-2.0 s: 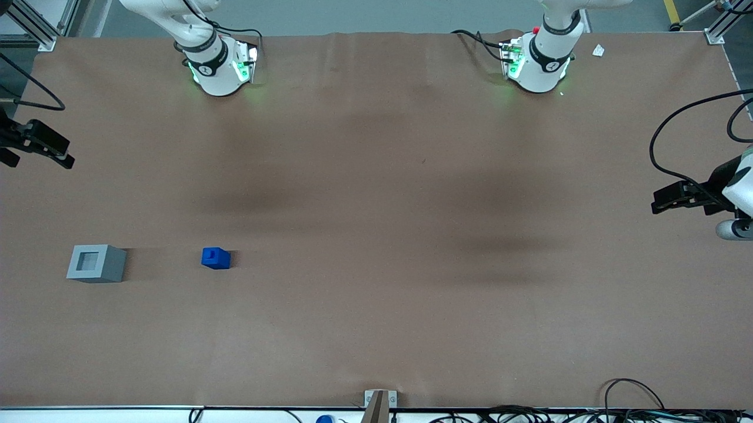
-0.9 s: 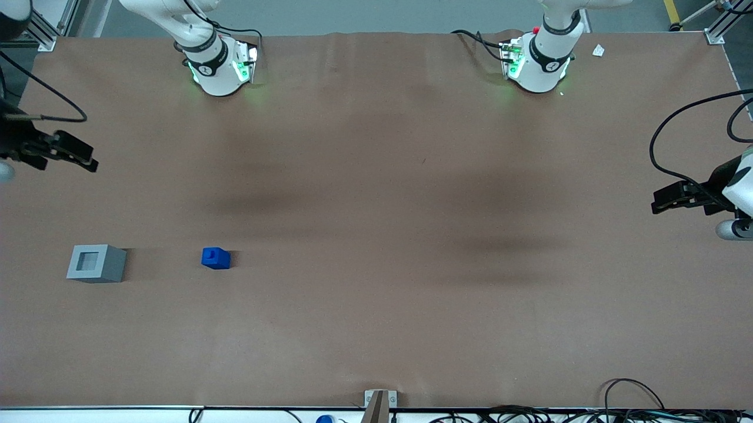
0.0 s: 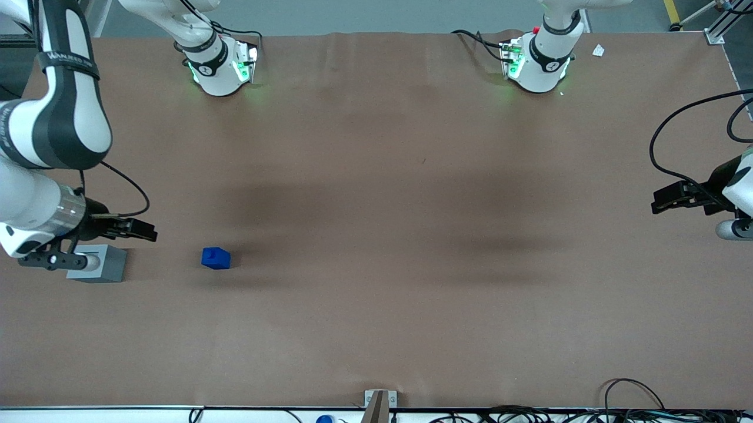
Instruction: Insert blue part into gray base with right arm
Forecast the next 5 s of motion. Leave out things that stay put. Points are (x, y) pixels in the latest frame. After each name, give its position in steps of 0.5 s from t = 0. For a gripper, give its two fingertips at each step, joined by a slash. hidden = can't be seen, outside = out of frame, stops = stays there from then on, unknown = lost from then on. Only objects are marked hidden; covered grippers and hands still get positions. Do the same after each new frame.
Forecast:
blue block part: (215, 257) (215, 257) (215, 257) (215, 257) (215, 257) (213, 260) (193, 264) (136, 261) (102, 255) (80, 249) (64, 244)
gripper: (118, 236)/(155, 237) (162, 255)/(195, 258) (180, 254)/(212, 257) (192, 257)/(223, 258) (196, 257)/(225, 259) (204, 256)/(220, 256) (187, 261)/(204, 262) (122, 257)/(140, 260) (89, 253)/(107, 254) (67, 247)/(86, 248) (45, 241)/(64, 241)

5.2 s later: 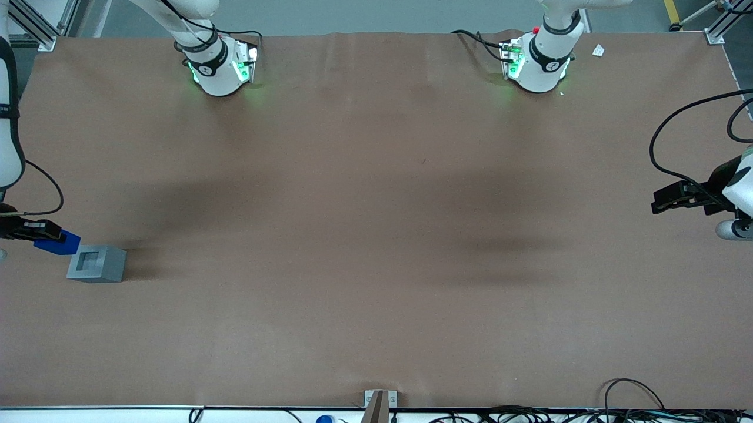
blue block part: (58, 242) (64, 245) (67, 248) (64, 251) (65, 255) (72, 255) (74, 256) stops
gripper: (45, 240)/(64, 240) (51, 249)/(70, 248) (54, 247)/(72, 247) (50, 252)/(68, 253) (53, 254)/(71, 255) (60, 254)/(78, 255) stops

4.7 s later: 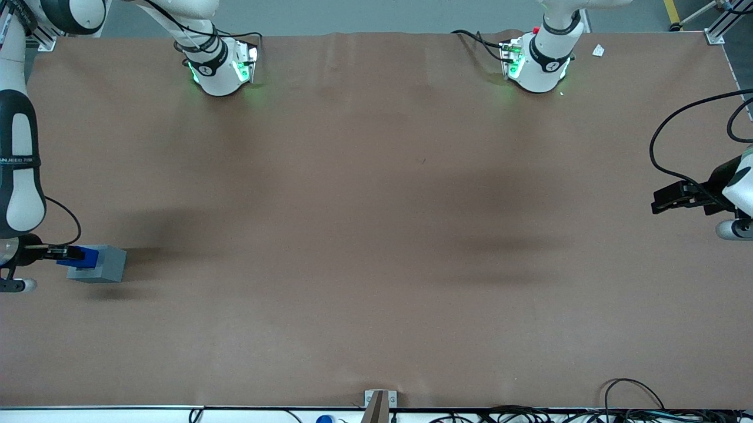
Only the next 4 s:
gripper: (66, 256)/(83, 256) (66, 256)/(83, 256) (66, 259)/(83, 259) (68, 259)/(86, 259) (45, 263)/(80, 262) (18, 251)/(59, 249) (30, 219)/(74, 218) (39, 187)/(83, 187) unknown

